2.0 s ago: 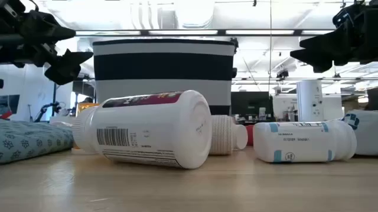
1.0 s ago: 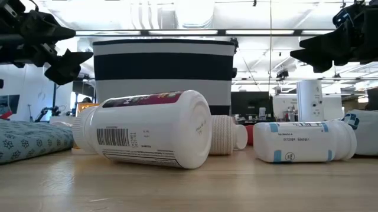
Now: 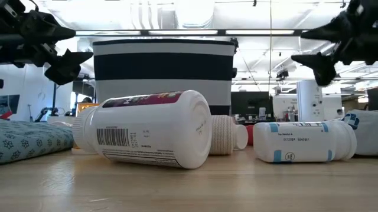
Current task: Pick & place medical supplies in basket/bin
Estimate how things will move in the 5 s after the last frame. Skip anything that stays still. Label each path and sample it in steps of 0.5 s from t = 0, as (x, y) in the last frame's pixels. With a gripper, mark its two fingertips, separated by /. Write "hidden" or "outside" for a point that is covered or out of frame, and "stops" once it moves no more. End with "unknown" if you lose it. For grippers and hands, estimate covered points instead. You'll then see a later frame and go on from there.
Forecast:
red bandage roll: (255, 135) (255, 135) (255, 135) (255, 135) (255, 135) (247, 107) (234, 62) (220, 16) (194, 32) hidden hidden
robot's left gripper: (90, 57)/(77, 40) (90, 57)/(77, 40) (90, 57)/(77, 40) (90, 57)/(77, 40) (90, 57)/(77, 40) (90, 57)/(77, 40) (90, 57)/(78, 40) (90, 57)/(78, 40) (90, 59)/(78, 42) (89, 60)/(79, 40) (98, 64)/(98, 44)
robot's right gripper: (299, 38)/(291, 58) (291, 44)/(290, 67) (284, 60)/(287, 81) (286, 81)/(301, 95) (277, 102)/(288, 111) (260, 138)/(274, 141) (253, 131)/(259, 131) (217, 17)/(220, 20) (187, 32)/(192, 38) (176, 22)/(186, 34) (181, 13)/(191, 21)

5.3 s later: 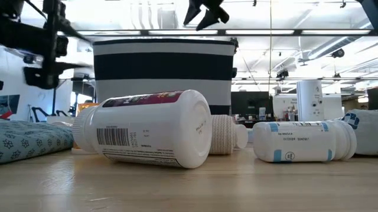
white tape roll: (61, 127) (60, 127) (59, 127) (59, 104) hidden hidden hidden hidden hidden hidden hidden
robot's left gripper: (89, 70)/(94, 52) (53, 106)/(68, 101) (53, 133)/(70, 132) (59, 121)/(71, 119) (96, 2)/outside (136, 27)/(144, 25) (117, 10)/(120, 11) (96, 3)/outside (98, 20)/(102, 12) (98, 17)/(103, 8) (101, 15)/(106, 6)
robot's right gripper: (185, 26)/(196, 31) (191, 37)/(202, 40) (192, 38)/(204, 40) (192, 38)/(203, 39) (194, 39)/(204, 39) (198, 32)/(208, 33) (211, 31)/(221, 32) (259, 30)/(268, 35) (280, 84)/(287, 90) (284, 131)/(294, 134) (287, 155)/(295, 150)

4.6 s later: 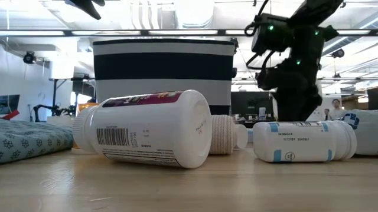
flat pale blue packet: (265, 136) (265, 135) (267, 107) (258, 19) (204, 21) hidden hidden hidden hidden hidden hidden
robot's right gripper: (282, 135)/(292, 136) (286, 153)/(294, 148) (279, 115)/(286, 121) outside/(257, 13) (191, 5)/(197, 21) (187, 53)/(198, 57) (207, 34)/(219, 37) (269, 53)/(284, 57) (342, 109)/(369, 101) (345, 125)/(370, 117) (344, 146)/(364, 138)

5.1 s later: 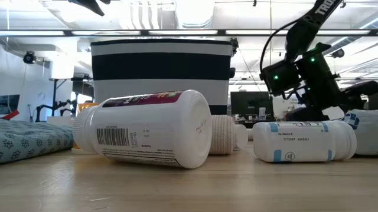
white gauze roll: hidden (331, 122) (256, 42) (199, 39) hidden hidden hidden hidden hidden hidden hidden
white bottle with blue label: (304, 142) (304, 142) (304, 142) (304, 142) (304, 142) (304, 142) (304, 142) (304, 142) (291, 142) stops
robot's left gripper: (102, 13)/(108, 5) (102, 13)/(108, 5) (103, 13)/(108, 5) (106, 15)/(113, 7) (107, 17)/(113, 9) (109, 19)/(114, 14) (111, 20)/(113, 17) (113, 23)/(115, 22) (113, 24)/(116, 23) (116, 23)/(120, 21) (119, 21)/(124, 18)
robot's right gripper: (338, 144)/(357, 137) (324, 130)/(336, 128) (245, 45)/(254, 50) (196, 42)/(204, 47) (201, 31)/(216, 34) (249, 27)/(267, 34) outside outside outside outside outside

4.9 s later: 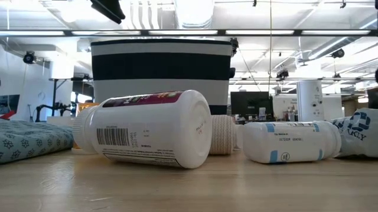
robot's left gripper: (119, 21)/(123, 19) (123, 18)/(128, 15) (119, 20)/(124, 14) (109, 22)/(115, 15) (107, 22)/(114, 15) (108, 23)/(114, 16) (108, 24)/(114, 17) (110, 22)/(117, 15) stops
robot's right gripper: outside (312, 101)/(316, 102) (222, 34)/(224, 36) (191, 52)/(198, 53) (199, 42)/(209, 38) (242, 65)/(252, 65) (253, 121)/(266, 122) (246, 128)/(258, 126) (232, 125)/(242, 125) (232, 141)/(244, 140) (234, 142)/(237, 142)

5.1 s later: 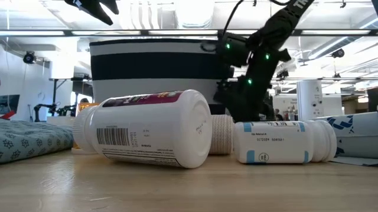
white cylindrical roll: hidden hidden hidden hidden hidden hidden hidden hidden hidden (119, 1) (124, 11)
robot's left gripper: (110, 22)/(117, 15) (110, 22)/(117, 15) (110, 23)/(117, 15) (68, 31)/(78, 22) (76, 74)/(92, 62) (83, 112)/(102, 98) (95, 128)/(120, 118) (78, 132)/(100, 130) (76, 112)/(92, 108) (109, 10)/outside (117, 13)/(129, 5)
robot's right gripper: (232, 139)/(233, 139) (193, 43)/(193, 45) (177, 45)/(183, 51) (176, 39)/(186, 45) (188, 44)/(199, 47) (200, 50)/(210, 50) (204, 50)/(214, 49) (206, 51)/(216, 50) (205, 49)/(215, 48) (208, 39)/(218, 39) (210, 40)/(219, 40)

